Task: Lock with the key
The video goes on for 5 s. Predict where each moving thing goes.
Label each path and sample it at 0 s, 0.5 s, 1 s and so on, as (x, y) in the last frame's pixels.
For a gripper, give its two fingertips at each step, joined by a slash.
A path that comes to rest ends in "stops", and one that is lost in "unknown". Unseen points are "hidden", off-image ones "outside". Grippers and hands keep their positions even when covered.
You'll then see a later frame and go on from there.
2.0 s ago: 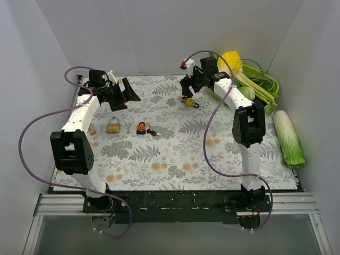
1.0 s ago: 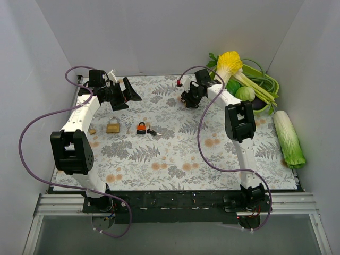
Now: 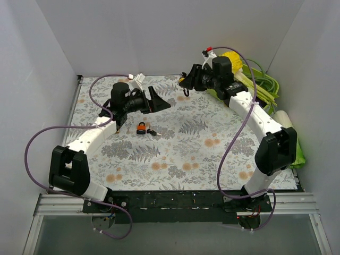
yellow padlock: (184, 83) (180, 88) (178, 92) (175, 104) (177, 118) (177, 124) (178, 131) (179, 130) (180, 127) stops
small silver keys: hidden hidden hidden (178, 95) (184, 110) hidden hidden hidden hidden hidden hidden
robot's left gripper: (161, 107)/(170, 105) (177, 102)/(184, 100) (181, 101)/(182, 100) (174, 117)/(175, 118) (169, 128)/(169, 129) (172, 138)/(172, 139) (172, 138)/(172, 139) (162, 129)/(164, 142) (168, 128)/(169, 134) (170, 128)/(170, 137) (170, 131)/(171, 137)
robot's right gripper: (180, 84)/(187, 84) (174, 91)/(182, 93) (174, 90)/(181, 92) (198, 90)/(207, 84) (193, 131)/(194, 112) (180, 140)/(179, 123) (179, 136)/(178, 132) (181, 131)/(181, 126) stops

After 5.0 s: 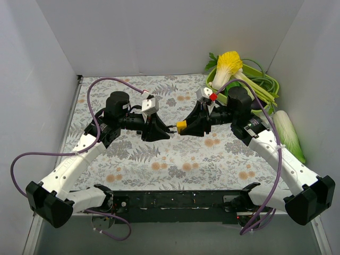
yellow padlock: (180, 126) (180, 126) (179, 127) (179, 130) (177, 133) (177, 134) (177, 135) (176, 134) (169, 128) (163, 122) (158, 120)
small silver keys: hidden hidden hidden hidden (187, 133) (187, 135) (186, 136) (186, 137) (184, 138) (183, 139) (182, 137)
robot's left gripper: (170, 131)/(171, 137) (173, 133)/(173, 135) (176, 134)/(177, 135) (175, 136)/(176, 138) (172, 136)/(172, 138) (172, 138)/(172, 139) (172, 138)/(172, 140) (169, 135)/(169, 137) (156, 121)/(156, 122) (153, 121)/(154, 122) (153, 124)/(153, 125)
robot's right gripper: (179, 132)/(179, 125) (179, 132)/(178, 126) (176, 134)/(176, 129) (177, 137)/(176, 131) (188, 138)/(187, 128) (187, 139)/(185, 128) (185, 137)/(184, 133) (184, 134)/(184, 134) (192, 135)/(192, 135) (183, 134)/(183, 134) (181, 132)/(181, 132)

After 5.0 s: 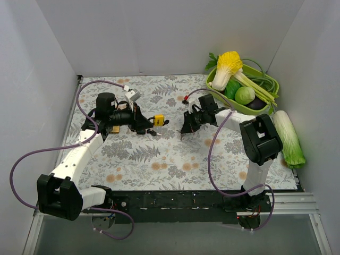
yellow padlock: (158, 120) (160, 124) (169, 137) (173, 142) (175, 146) (175, 148) (175, 149) (175, 151) (175, 144) (174, 134) hidden
robot's left gripper: (153, 124)/(153, 125) (155, 127)/(155, 128) (162, 138)/(162, 139) (169, 145)/(168, 146) (170, 147)/(169, 148) (170, 148)/(169, 149) (170, 149)/(169, 150) (170, 151)/(169, 152) (167, 139)/(167, 140) (168, 136)/(169, 136) (170, 136)/(170, 136)
robot's right gripper: (181, 132)/(181, 132) (181, 132)/(185, 127) (188, 138)/(187, 119) (188, 157)/(181, 138) (185, 157)/(179, 140) (181, 154)/(177, 142) (181, 153)/(177, 143) (181, 154)/(178, 146) (184, 148)/(183, 130) (176, 145)/(177, 127) (171, 141)/(173, 128)

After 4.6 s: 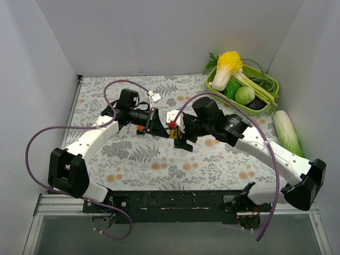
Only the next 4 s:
robot's left gripper: (169, 136)/(169, 136) (170, 137)/(170, 137) (166, 136)/(170, 135) (139, 117)/(146, 113) (130, 112)/(138, 107) (130, 114)/(138, 109) (130, 117)/(139, 112) (129, 116)/(138, 110) (120, 100)/(134, 98)
robot's right gripper: (174, 146)/(175, 128) (172, 139)/(173, 128) (172, 140)/(173, 130) (171, 136)/(176, 130) (166, 128)/(173, 125) (166, 131)/(174, 130) (165, 131)/(173, 130) (160, 124)/(175, 123) (212, 101)/(228, 95)

